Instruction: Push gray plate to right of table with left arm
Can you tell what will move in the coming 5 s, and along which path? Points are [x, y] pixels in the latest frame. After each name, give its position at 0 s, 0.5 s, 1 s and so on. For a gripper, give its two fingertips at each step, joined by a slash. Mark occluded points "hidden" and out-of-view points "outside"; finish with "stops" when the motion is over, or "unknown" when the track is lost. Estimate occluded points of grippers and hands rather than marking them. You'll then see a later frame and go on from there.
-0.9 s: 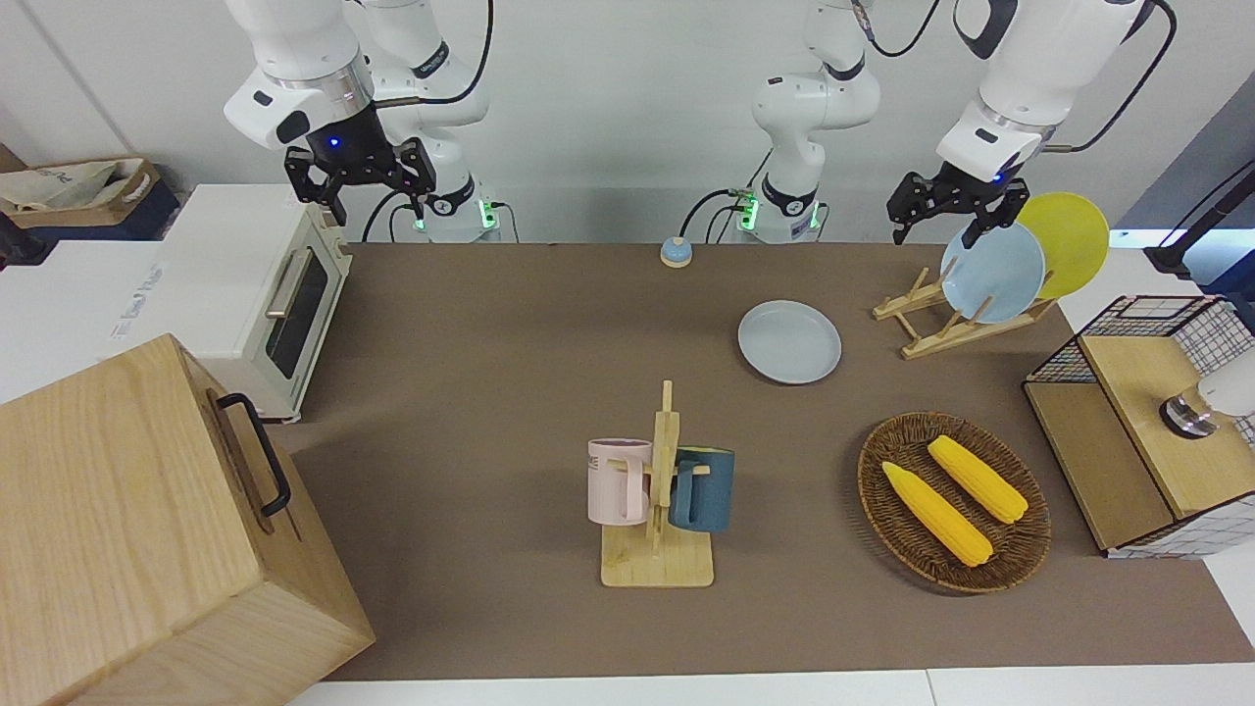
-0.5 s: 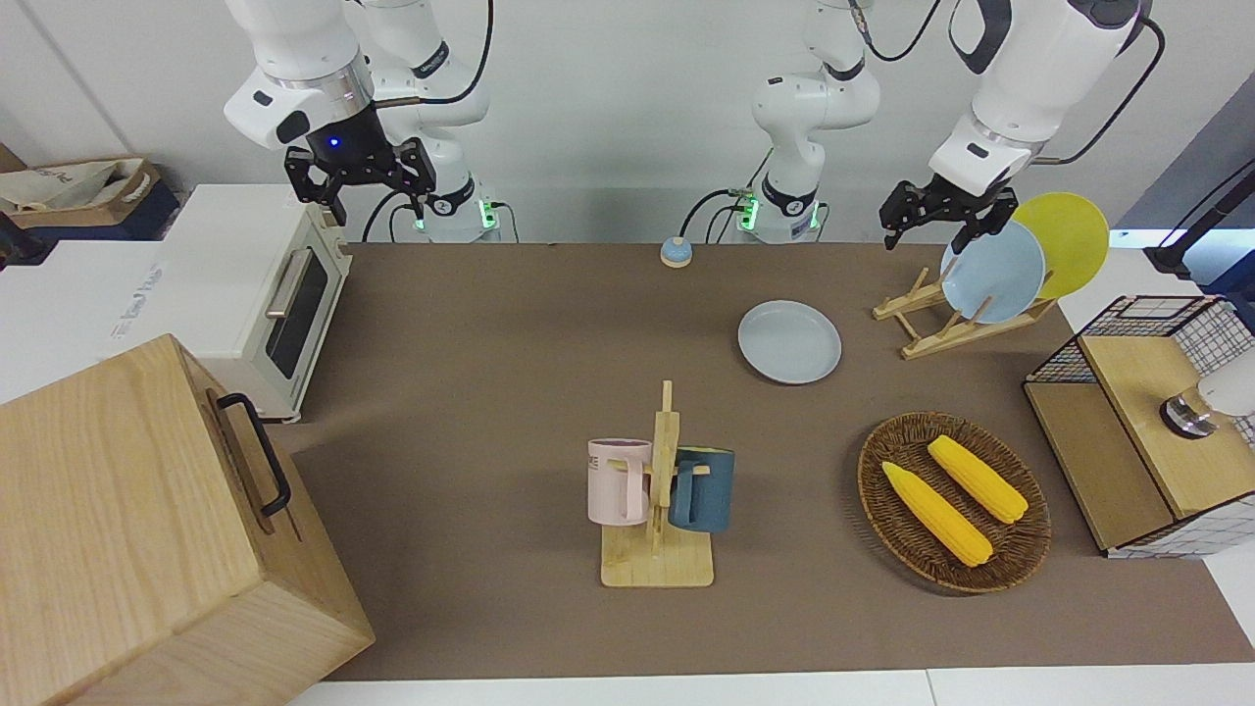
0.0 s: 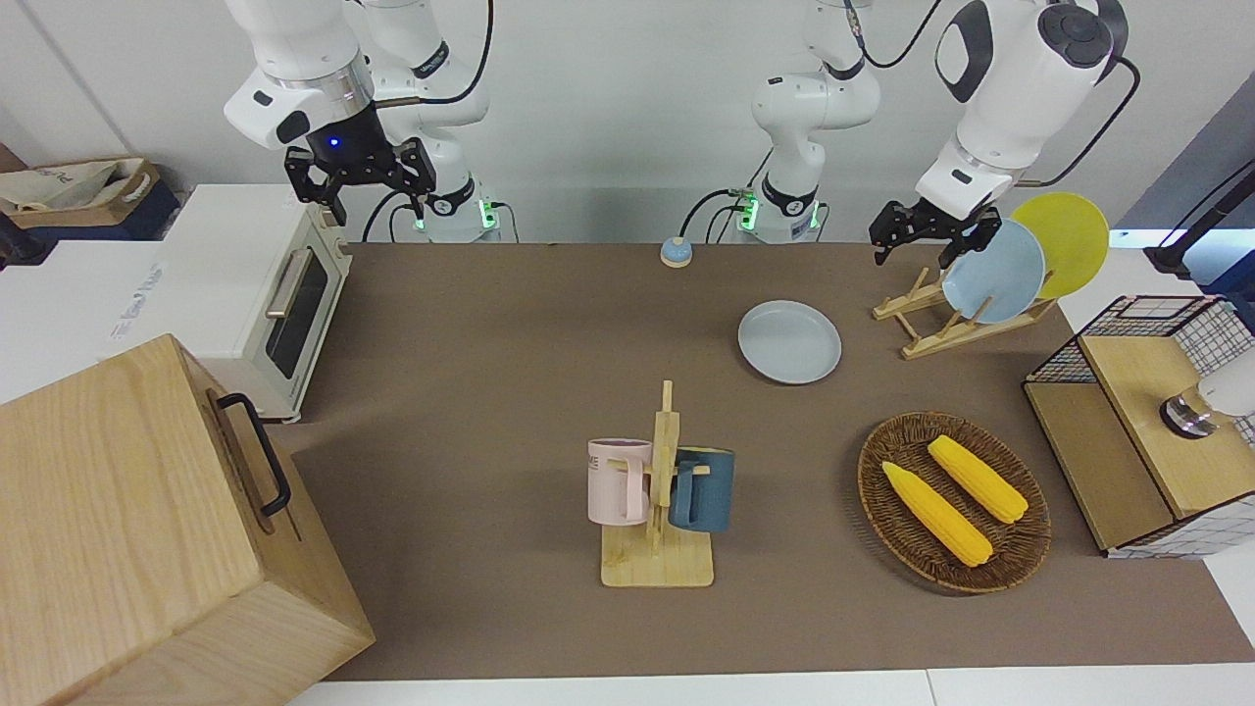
gray plate: [788, 341] [788, 341] [788, 341] [788, 341] [788, 341] [788, 341] [788, 341] [792, 339] [772, 338] [714, 344] [638, 358]
right gripper: [878, 263]/[943, 269] [862, 276]/[921, 282] [846, 292]/[900, 296] [830, 307]/[881, 311] [823, 318]/[871, 321] [818, 329]/[865, 329] [818, 337]/[855, 337] [831, 339]/[837, 339] [812, 339]/[816, 341] [754, 346]/[758, 346] [681, 355]/[685, 357]

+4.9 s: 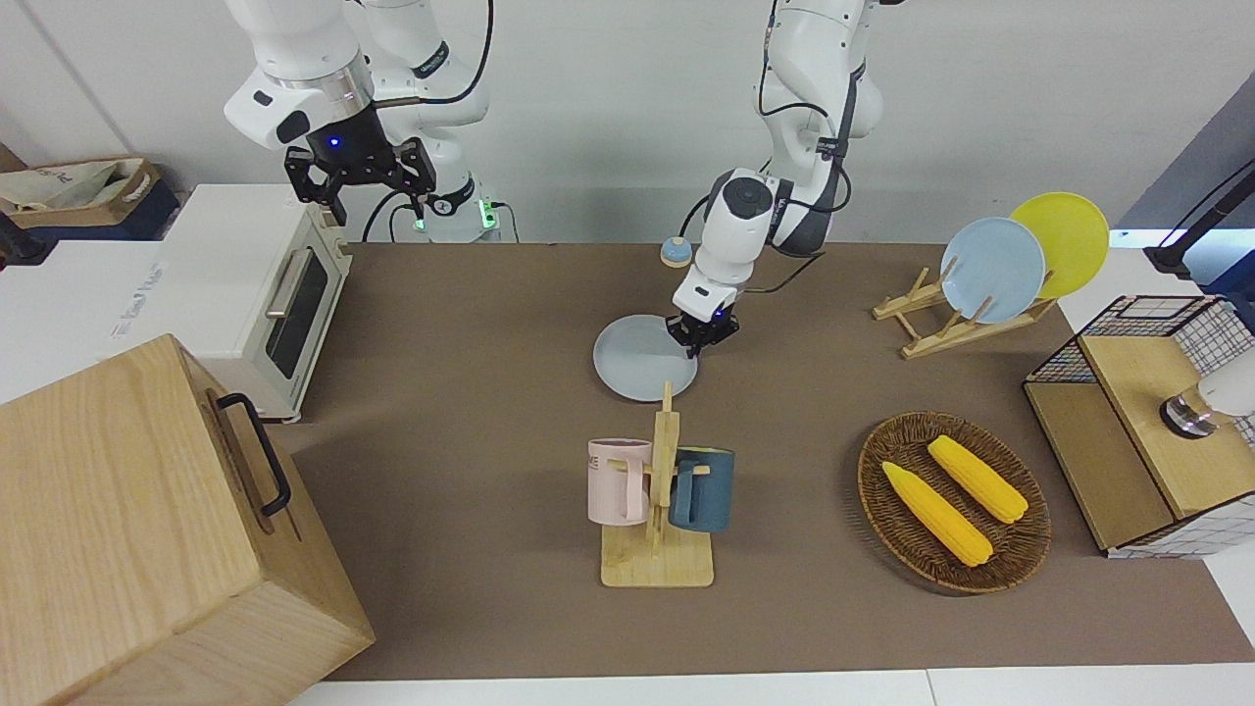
gray plate: [645, 357] [588, 364] [558, 365] [531, 365] [518, 365] stops
right gripper: [688, 355]/[692, 357] [631, 359]/[635, 361] [601, 359]/[605, 361] [572, 359]/[576, 361] [564, 358]/[582, 357] [573, 356]/[618, 350] [626, 344]/[680, 339] [714, 322]/[772, 319] [789, 305]/[847, 306] [851, 285]/[914, 289] [894, 263]/[961, 267]

